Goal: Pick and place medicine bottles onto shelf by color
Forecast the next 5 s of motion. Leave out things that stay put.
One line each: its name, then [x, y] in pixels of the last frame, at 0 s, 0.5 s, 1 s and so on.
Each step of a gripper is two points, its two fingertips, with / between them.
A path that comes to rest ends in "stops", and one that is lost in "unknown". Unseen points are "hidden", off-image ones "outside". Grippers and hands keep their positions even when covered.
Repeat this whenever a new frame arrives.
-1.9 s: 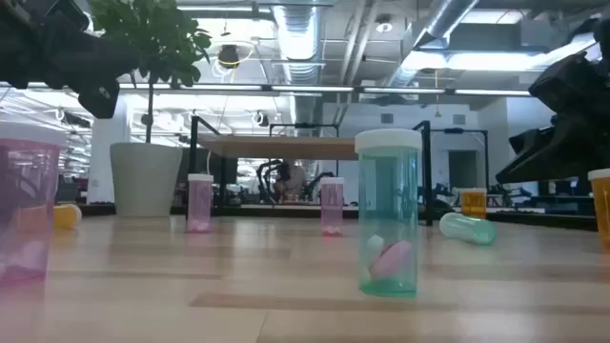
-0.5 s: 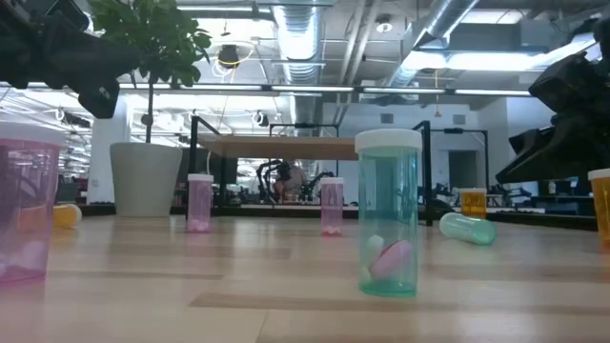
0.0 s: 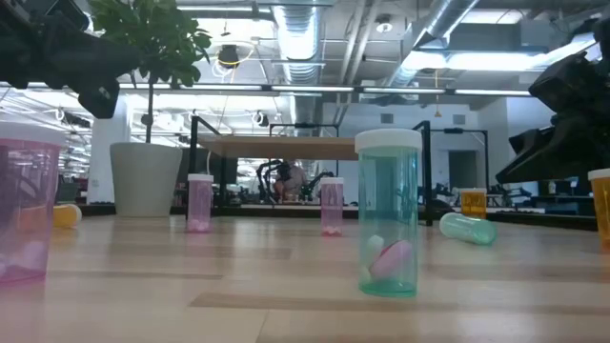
robot's left gripper: [137, 62]/[134, 57] [137, 62]/[134, 57] [137, 62]/[134, 57] [137, 62]/[134, 57] [155, 55]/[154, 51] [160, 13]/[158, 8] [199, 50]/[198, 46] [201, 59]/[200, 55] [202, 58]/[200, 54] [184, 107]/[183, 102] [200, 163]/[192, 148]
robot's right gripper: [503, 184]/[492, 184] [503, 184]/[492, 184] [503, 184]/[492, 184] [503, 184]/[492, 184] [503, 184]/[492, 184] [503, 183]/[492, 184] [503, 183]/[492, 184] [503, 184]/[492, 184] [472, 137]/[465, 140] [451, 6]/[442, 17] [447, 6]/[439, 16]

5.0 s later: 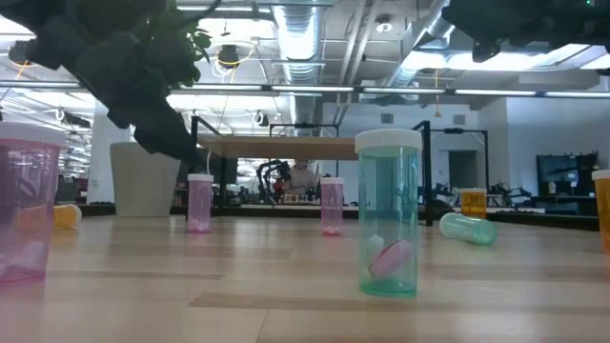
pink medicine bottle: [199, 203] [199, 203] [199, 203] [231, 158] [247, 119] [255, 111] [252, 128] stops
robot's left gripper: [200, 163]/[192, 148] [202, 191]/[195, 183] [205, 186]/[201, 182] [234, 138]/[234, 133] [260, 65]/[265, 63] [253, 103]/[258, 102] [250, 126]/[256, 126] [250, 126]/[256, 125] [249, 126]/[255, 125] stops

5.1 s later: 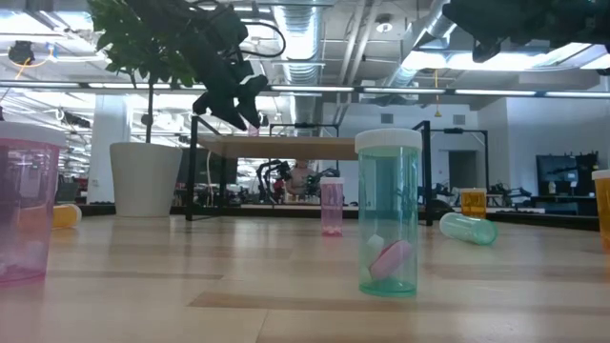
robot's left gripper: [245, 130]/[256, 128] [243, 118]/[255, 114] [238, 87]/[249, 81] outside outside outside outside outside outside stops
robot's right gripper: [448, 2]/[440, 13] [448, 2]/[440, 13] outside/[440, 11] outside/[440, 12] [447, 11]/[439, 27] [446, 10]/[438, 25] [397, 71]/[392, 82] [351, 121]/[351, 139] [346, 119]/[346, 139] [322, 161]/[327, 175] [320, 173]/[328, 185]

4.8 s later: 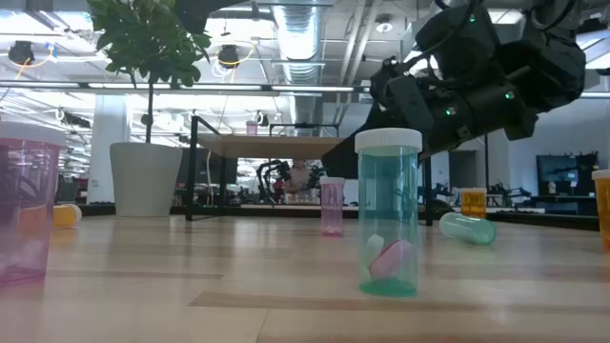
pink medicine bottle: [332, 207] [332, 207] [332, 207] [332, 207] [313, 174] [285, 95] [263, 81] [249, 96] [252, 119] [247, 118] [245, 118]
robot's left gripper: outside outside outside outside outside [180, 8]/outside [159, 5]/outside stops
robot's right gripper: [317, 164]/[324, 177] [322, 177]/[329, 188] [323, 177]/[330, 188] [324, 179]/[328, 186] [314, 155]/[317, 163] [282, 62]/[286, 70] [268, 43]/[273, 51] [245, 84]/[251, 90] [247, 97]/[253, 103] [244, 96]/[251, 102] [243, 102]/[251, 107]

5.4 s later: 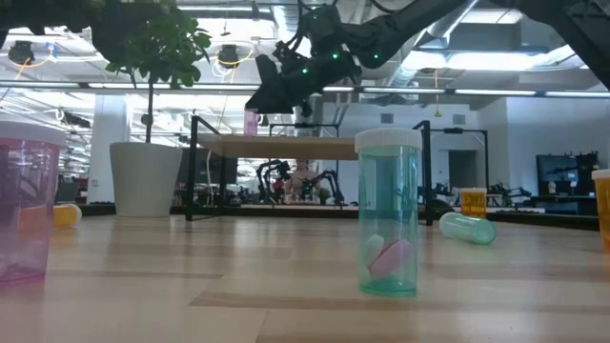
pink medicine bottle: [18, 203] [18, 203] [18, 203] [18, 203] [18, 203] [18, 203] [18, 203] [18, 203] [18, 203] [18, 203] [91, 152]
robot's left gripper: [160, 8]/outside [161, 10]/outside [161, 10]/outside [161, 10]/outside [161, 10]/outside [162, 12]/outside [194, 11]/outside outside [110, 23]/outside [75, 158]/outside [50, 162]/outside
robot's right gripper: [244, 102]/[252, 108] [241, 100]/[249, 107] [242, 101]/[251, 108] [241, 100]/[252, 108] [258, 90]/[267, 97] [299, 57]/[305, 66] outside/[376, 9] outside outside outside outside

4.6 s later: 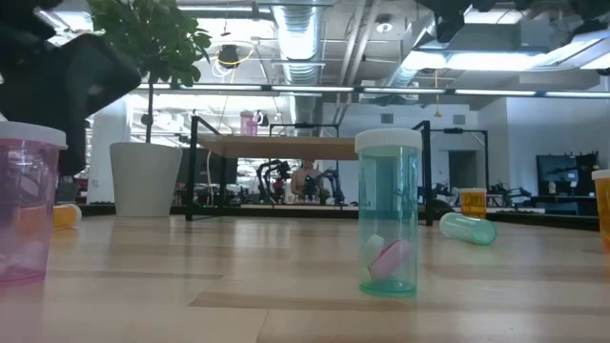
pink medicine bottle: [18, 203] [109, 139] [199, 75] [235, 68] [242, 92] [247, 115] [244, 121] [240, 123] [226, 134] [208, 188] [203, 217]
robot's left gripper: [72, 166]/outside [43, 160]/outside [200, 68]/[195, 59] [235, 57]/[240, 51] [241, 86]/[247, 82] [245, 105]/[251, 103] [242, 113]/[248, 112] [238, 115]/[243, 113] [232, 118]/[240, 116] [237, 110]/[244, 107] [203, 114]/[209, 108]

